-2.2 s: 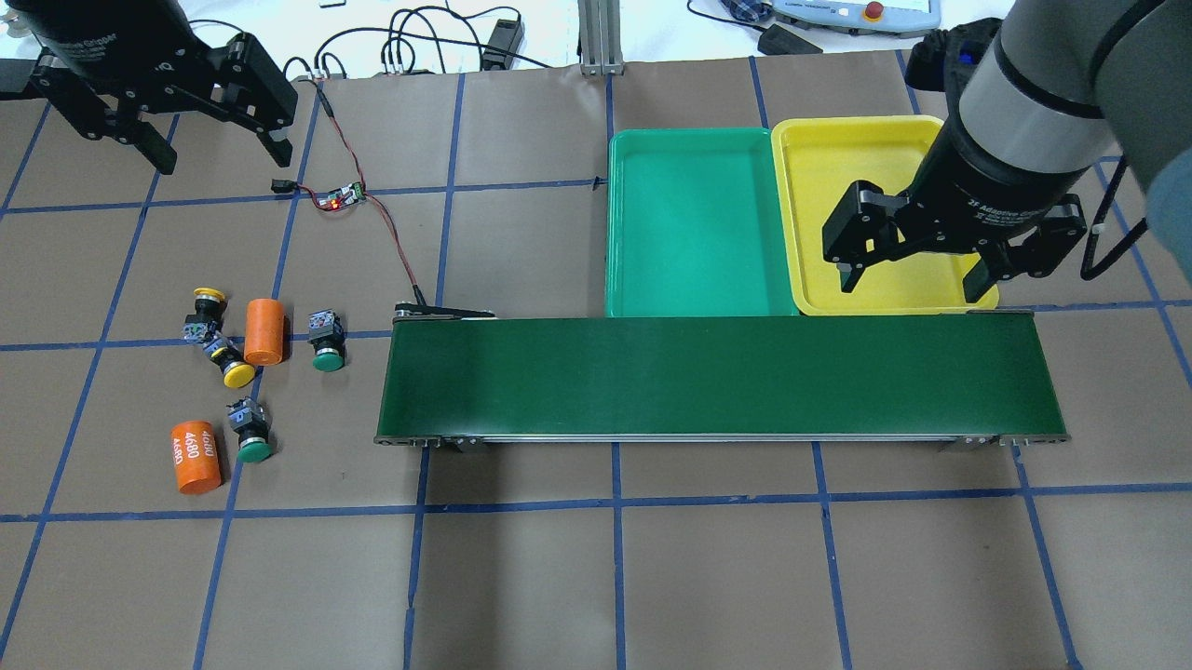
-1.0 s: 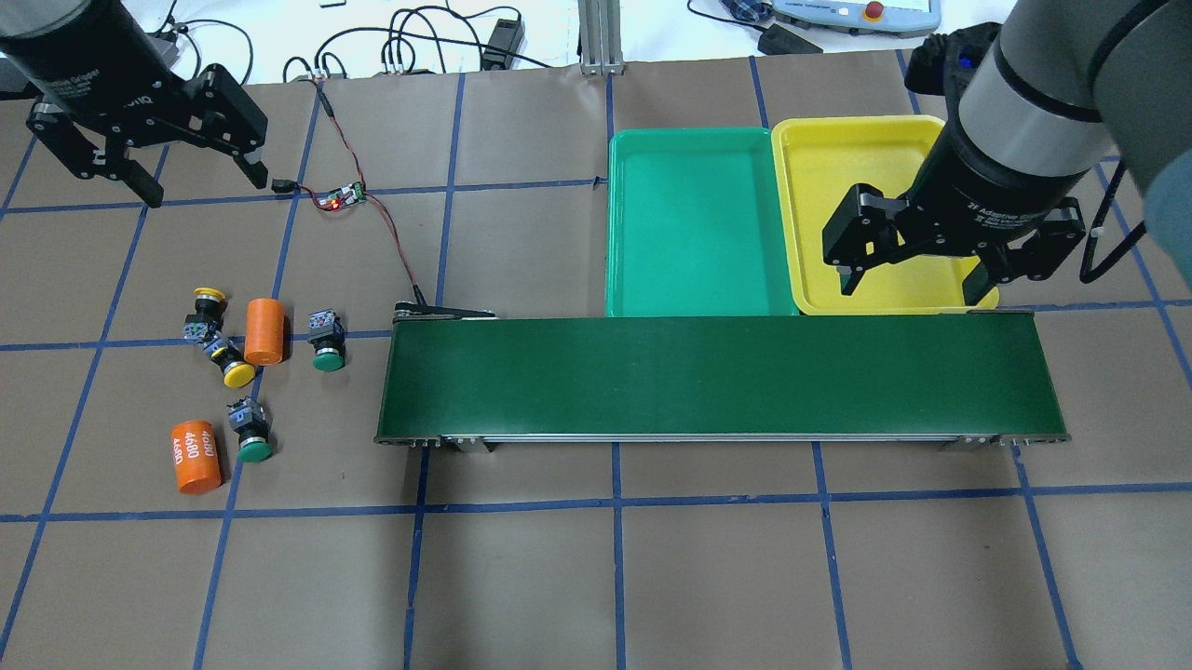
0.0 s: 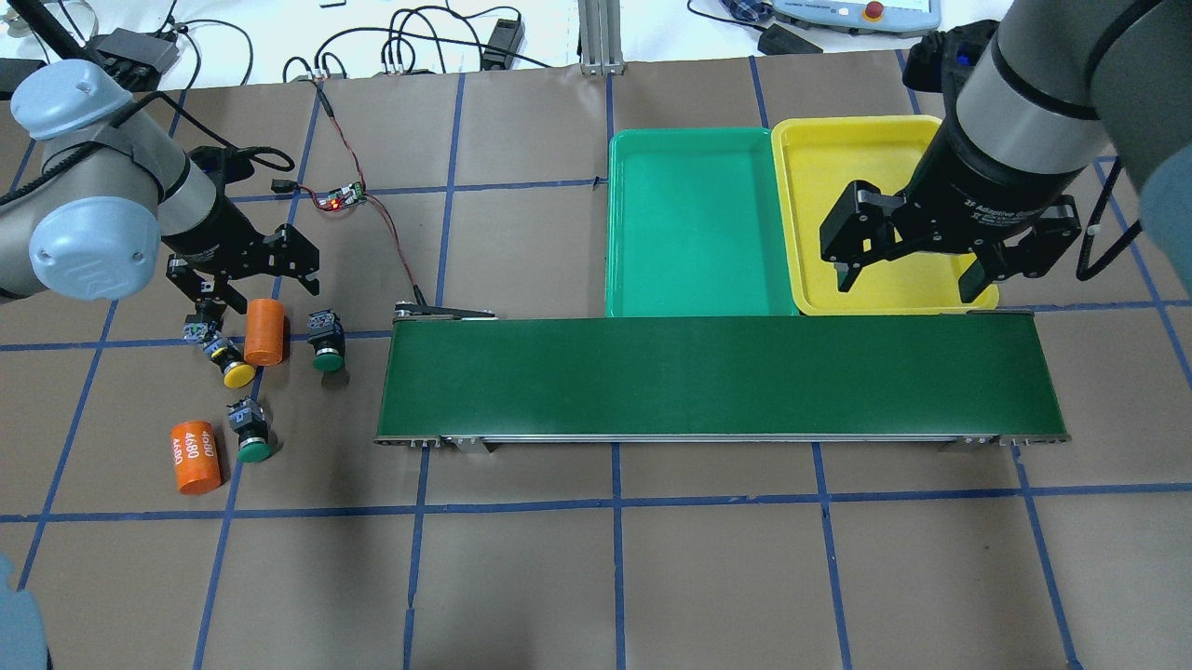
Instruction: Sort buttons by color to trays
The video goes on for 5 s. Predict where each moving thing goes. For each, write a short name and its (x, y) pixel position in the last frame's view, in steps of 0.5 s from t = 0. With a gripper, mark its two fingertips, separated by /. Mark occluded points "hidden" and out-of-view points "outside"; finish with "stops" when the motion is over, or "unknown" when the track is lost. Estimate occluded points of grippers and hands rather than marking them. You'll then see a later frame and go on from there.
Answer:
plain orange cylinder: (265, 331) (267, 331) (270, 331) (274, 328) (277, 319) (279, 289) (347, 313) (415, 348) (443, 354) (464, 355) (484, 356)
robot's left gripper: (250, 308)/(316, 290) (236, 322)/(298, 309) (242, 333)/(301, 319) (267, 336)/(309, 328) (266, 326)/(300, 320) (271, 294)/(308, 286) (364, 316)/(403, 310) (414, 356)/(452, 349) (426, 358)/(467, 350) (372, 304)/(441, 289) (293, 291)/(356, 277)

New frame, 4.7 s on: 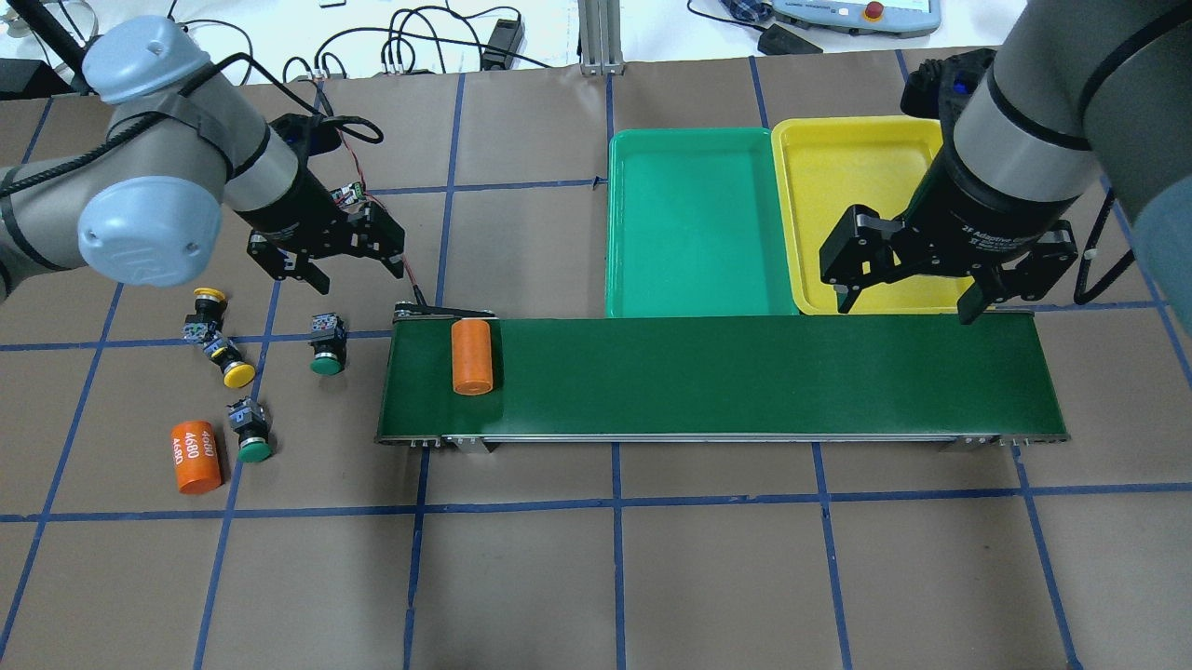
plain orange cylinder: (471, 356) (492, 355) (518, 354) (540, 354) (557, 354) (574, 354) (591, 354) (607, 354) (624, 354) (641, 354) (655, 354)
green push button: (326, 344) (326, 344) (326, 344) (326, 344) (319, 336) (359, 342) (406, 349) (449, 356) (464, 355) (479, 354) (493, 354)
robot's left gripper: (335, 290)/(403, 275) (285, 298)/(345, 283) (301, 333)/(359, 316) (304, 349)/(356, 337) (315, 339)/(342, 333) (323, 308)/(351, 303) (408, 334)/(438, 328) (438, 351)/(468, 346) (426, 342)/(474, 335) (312, 335)/(384, 320) (205, 390)/(274, 369)

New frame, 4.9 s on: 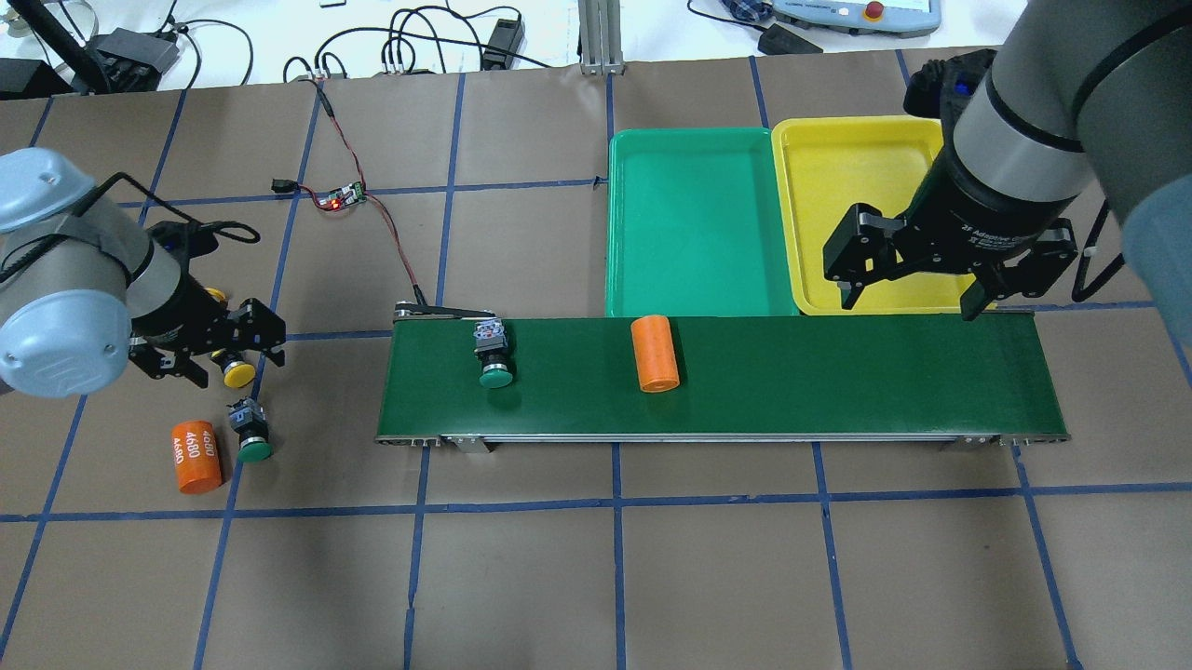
plain orange cylinder: (654, 354) (671, 354) (688, 354) (705, 354) (722, 354) (739, 354) (756, 353) (772, 352) (789, 352) (807, 352) (824, 352)
green push button: (492, 354) (509, 354) (526, 354) (542, 354) (558, 354) (575, 354) (591, 354) (607, 354) (623, 354) (640, 354) (657, 354)
green push button: (250, 430) (250, 430) (251, 430) (249, 424) (277, 391) (369, 360) (411, 360) (430, 358) (448, 357) (465, 357) (482, 356)
robot's left gripper: (212, 383)/(281, 363) (198, 433)/(263, 410) (216, 443)/(279, 418) (242, 438)/(271, 427) (250, 393)/(274, 387) (365, 357)/(390, 357) (410, 354)/(434, 354) (417, 357)/(448, 356) (375, 335)/(446, 333) (225, 369)/(299, 344) (168, 465)/(233, 422)
robot's right gripper: (850, 300)/(959, 311) (849, 301)/(957, 311) (848, 302)/(956, 312) (847, 302)/(954, 313) (847, 301)/(954, 311) (849, 300)/(956, 310) (851, 300)/(957, 310) (863, 303)/(970, 309) (856, 312)/(961, 318) (836, 303)/(933, 310) (812, 282)/(901, 290)

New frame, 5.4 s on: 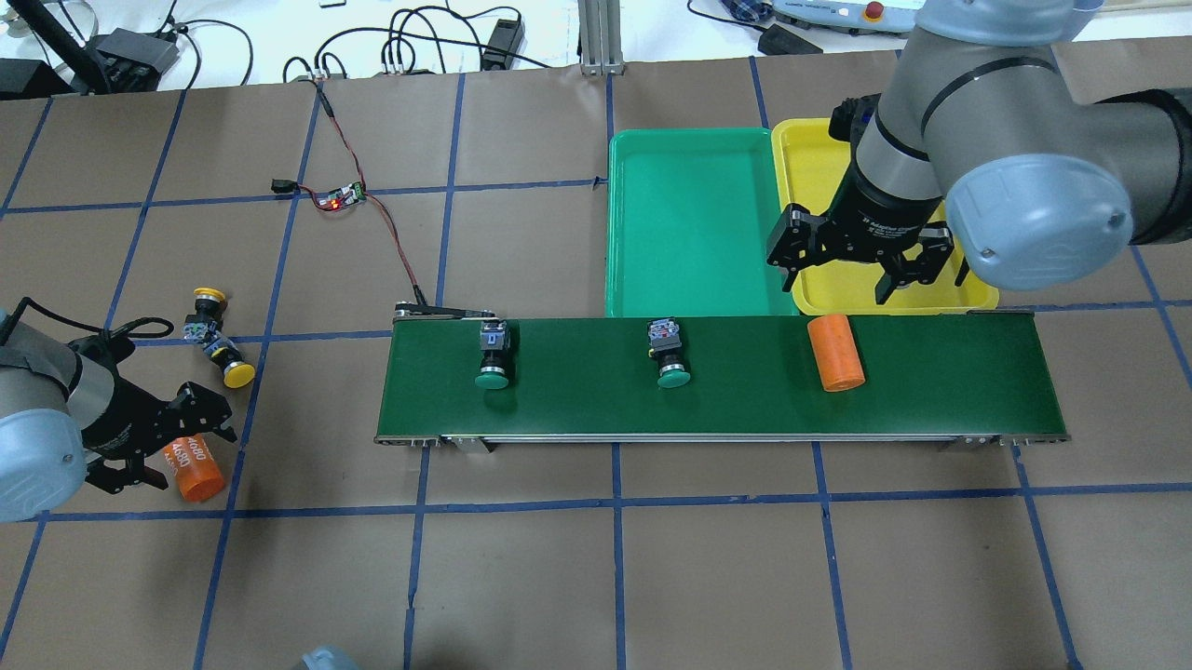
plain orange cylinder: (836, 352) (845, 352) (864, 352) (888, 352) (904, 351) (919, 350) (939, 350) (953, 350) (967, 350) (979, 351) (988, 352)
green push button: (669, 354) (679, 354) (696, 354) (718, 354) (727, 332) (735, 311) (763, 257) (757, 236) (746, 221) stops
green push button: (494, 356) (504, 356) (521, 356) (542, 356) (557, 356) (573, 356) (591, 356) (608, 356) (624, 356) (640, 356) (655, 356)
orange cylinder marked 4680: (192, 463) (192, 463) (193, 461) (190, 400) (265, 386) (341, 374) (413, 359) (426, 359) (437, 361) (461, 361) (487, 361)
robot's left gripper: (171, 481)/(233, 438) (164, 482)/(229, 445) (180, 473)/(220, 451) (176, 411)/(212, 395) (306, 351)/(343, 348) (379, 357)/(416, 363) (402, 353)/(439, 355) (411, 364)/(447, 364) (396, 347)/(452, 346) (282, 294)/(355, 277) (229, 329)/(292, 302)
robot's right gripper: (793, 284)/(878, 296) (740, 303)/(822, 320) (698, 330)/(773, 347) (684, 342)/(755, 358) (696, 354)/(750, 364) (714, 328)/(745, 334) (749, 251)/(781, 256) (739, 207)/(767, 211) (727, 215)/(759, 220) (715, 212)/(779, 222) (741, 251)/(814, 260)

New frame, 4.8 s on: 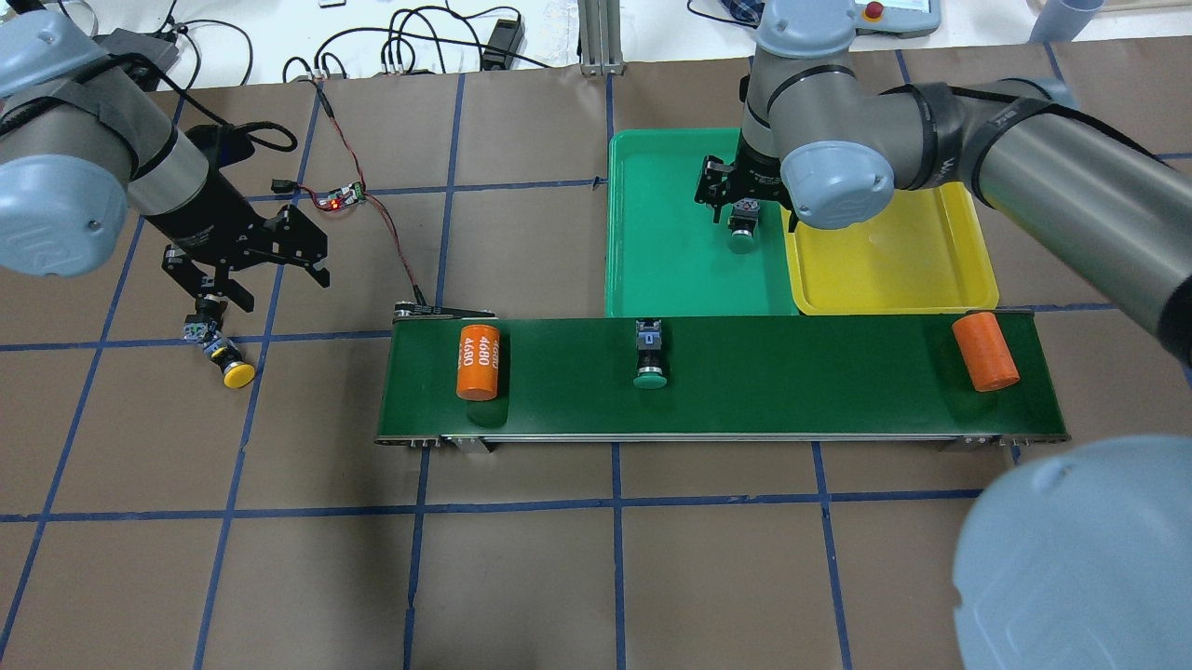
plain orange cylinder: (985, 352) (991, 352) (994, 354) (986, 359) (960, 363) (937, 367) (921, 372) (902, 375) (897, 377) (909, 379) hidden
green push button: (650, 356) (665, 356) (687, 356) (702, 356) (722, 356) (750, 327) (775, 271) (762, 172) (744, 159) (727, 172) (716, 182)
orange cylinder marked 4680: (479, 361) (505, 361) (551, 361) (591, 361) (627, 359) (660, 359) (679, 359) (704, 358) (716, 357) (733, 357) (748, 357)
yellow push button: (227, 361) (227, 361) (227, 361) (227, 361) (234, 349) (238, 336) (287, 317) (410, 329) (434, 344) (451, 361) (465, 372)
robot's left gripper: (246, 314)/(313, 289) (203, 345)/(264, 316) (197, 362)/(254, 332) (219, 369)/(261, 343) (231, 356)/(254, 343) (230, 343)/(254, 331) (321, 310)/(347, 302) (422, 320)/(448, 318) (435, 337)/(461, 336) (438, 354)/(467, 350) (407, 327)/(472, 318)
robot's right gripper: (730, 227)/(799, 236) (748, 288)/(824, 299) (705, 330)/(781, 343) (679, 348)/(752, 362) (698, 351)/(755, 359) (736, 328)/(762, 331) (766, 238)/(793, 241) (753, 158)/(779, 160) (731, 151)/(755, 153) (714, 172)/(737, 174) (705, 176)/(729, 179)

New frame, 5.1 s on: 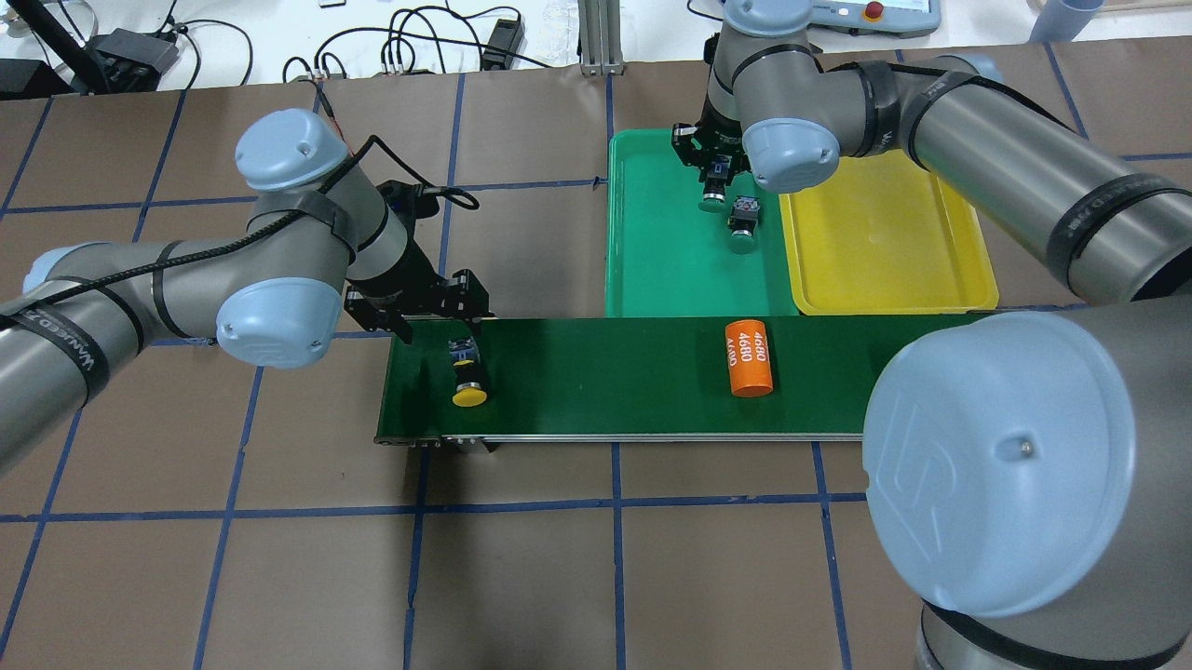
plain orange cylinder: hidden hidden (965, 378) (986, 378) (1005, 378) (1022, 378) (1033, 378) (1051, 378) (1120, 382) hidden hidden
orange cylinder marked 4680: (749, 357) (769, 357) (778, 357) (800, 357) (819, 357) (836, 357) (847, 357) (864, 357) (883, 356) (902, 356) (917, 356)
yellow push button: (466, 372) (486, 372) (495, 372) (517, 372) (536, 372) (551, 372) (560, 372) (577, 372) (597, 372) (613, 372) (629, 372)
yellow push button: (205, 316) (205, 316) (205, 316) (205, 316) (204, 317) (202, 318) (203, 322) (238, 301) (343, 331) (396, 341) (425, 353)
robot's left gripper: (397, 315)/(465, 306) (280, 278)/(346, 265) (192, 272)/(254, 258) (171, 297)/(229, 286) (172, 328)/(229, 317) (185, 339)/(221, 333) (191, 340)/(218, 336) (254, 316)/(284, 312) (346, 351)/(377, 346) (385, 360)/(416, 355) (412, 370)/(443, 363)
robot's right gripper: (703, 176)/(728, 179) (690, 167)/(742, 175) (697, 157)/(765, 167) (711, 176)/(786, 185) (725, 209)/(805, 219) (728, 224)/(810, 234) (706, 253)/(787, 265) (674, 285)/(754, 293) (671, 292)/(750, 299) (680, 286)/(760, 294) (682, 286)/(761, 293)

